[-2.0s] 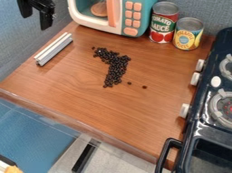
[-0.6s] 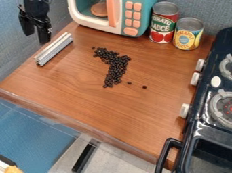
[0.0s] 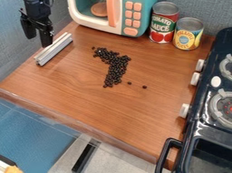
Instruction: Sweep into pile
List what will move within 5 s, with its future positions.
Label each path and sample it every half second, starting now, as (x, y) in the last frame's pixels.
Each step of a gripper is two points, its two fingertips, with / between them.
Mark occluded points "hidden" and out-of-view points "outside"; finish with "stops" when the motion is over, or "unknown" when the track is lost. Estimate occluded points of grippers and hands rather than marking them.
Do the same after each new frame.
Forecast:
silver aluminium bar: (54, 49) (54, 49) (54, 49) (54, 49) (53, 49) (53, 48) (59, 49) (72, 52) (74, 54) (78, 58) (82, 61)
black robot gripper: (31, 38)/(47, 47) (39, 40)/(54, 49) (40, 42)/(54, 51) (41, 45)/(54, 52) (43, 47)/(52, 53) (43, 47)/(51, 53) (50, 48)/(58, 54) (63, 51)/(71, 56) (65, 53)/(72, 59) (69, 57)/(76, 64) (72, 61)/(80, 68)

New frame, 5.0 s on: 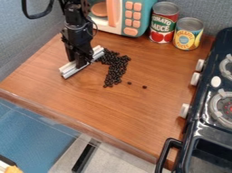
silver aluminium bar: (82, 61) (89, 64) (96, 66) (104, 70) (112, 78) (108, 68) (94, 53) (80, 38) (77, 39) (78, 45) (81, 47)
pile of black beans: (114, 66) (115, 67) (117, 67) (120, 69) (127, 74) stops
black robot gripper: (72, 61)/(80, 68) (80, 63)/(88, 69) (87, 65)/(96, 71) (94, 70)/(102, 76) (102, 77)/(111, 83) (97, 68)/(106, 74) (84, 52)/(92, 58) (70, 36)/(79, 42) (68, 37)/(76, 43) (70, 44)/(77, 50) (73, 46)/(80, 52)

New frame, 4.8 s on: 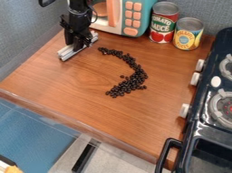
silver aluminium bar: (78, 45) (86, 50) (91, 54) (91, 53) (92, 53) (101, 58) (104, 62) (109, 66) (109, 56) (104, 41) (104, 40)
black robot gripper: (70, 44)/(77, 50) (77, 49)/(85, 55) (82, 52)/(90, 59) (83, 51)/(90, 58) (83, 51)/(90, 58) (92, 56)/(98, 64) (95, 60)/(101, 68) (99, 64)/(105, 73) (99, 54)/(105, 62) (95, 39)/(102, 46) (95, 37)/(102, 44)

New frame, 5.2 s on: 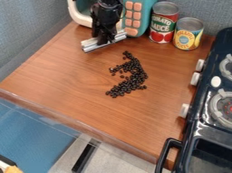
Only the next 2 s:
silver aluminium bar: (104, 41) (105, 49) (105, 57) (106, 62) (108, 62)
black robot gripper: (96, 37)/(102, 45) (97, 46)/(102, 54) (97, 54)/(102, 62) (97, 58)/(102, 67) (98, 59)/(103, 68)

